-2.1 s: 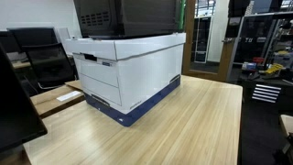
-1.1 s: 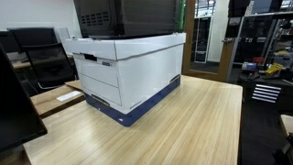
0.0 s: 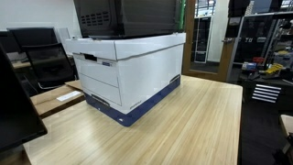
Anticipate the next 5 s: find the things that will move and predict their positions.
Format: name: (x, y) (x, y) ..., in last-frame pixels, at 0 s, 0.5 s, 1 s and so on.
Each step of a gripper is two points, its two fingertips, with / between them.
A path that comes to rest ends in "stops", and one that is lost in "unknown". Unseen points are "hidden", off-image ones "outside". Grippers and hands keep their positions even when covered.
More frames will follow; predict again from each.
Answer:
robot gripper: (230, 38)/(236, 34) (229, 38)/(235, 34) (216, 39)/(223, 35) (209, 33)/(217, 29) (204, 14)/(214, 12) (201, 6)/(212, 4) (198, 3)/(209, 0) (191, 3)/(202, 1) (181, 7)/(193, 4) (178, 7)/(189, 4) (176, 7)/(186, 3)

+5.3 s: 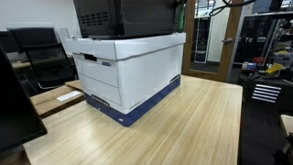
black microwave door with green tape: (153, 16) (153, 16) (158, 16) (165, 17) (172, 17) (175, 17) (177, 17) (179, 17) stops
robot gripper: (175, 6)/(184, 3) (178, 7)/(184, 3) (192, 5)/(198, 2) (211, 5)/(217, 2) (228, 6)/(234, 5) outside outside outside outside outside outside

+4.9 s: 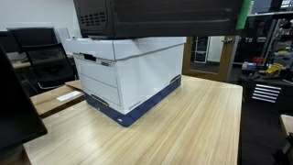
black microwave door with green tape: (179, 17) (179, 17) (178, 17) (178, 17) (187, 18) (189, 18) (191, 19) (193, 19) stops

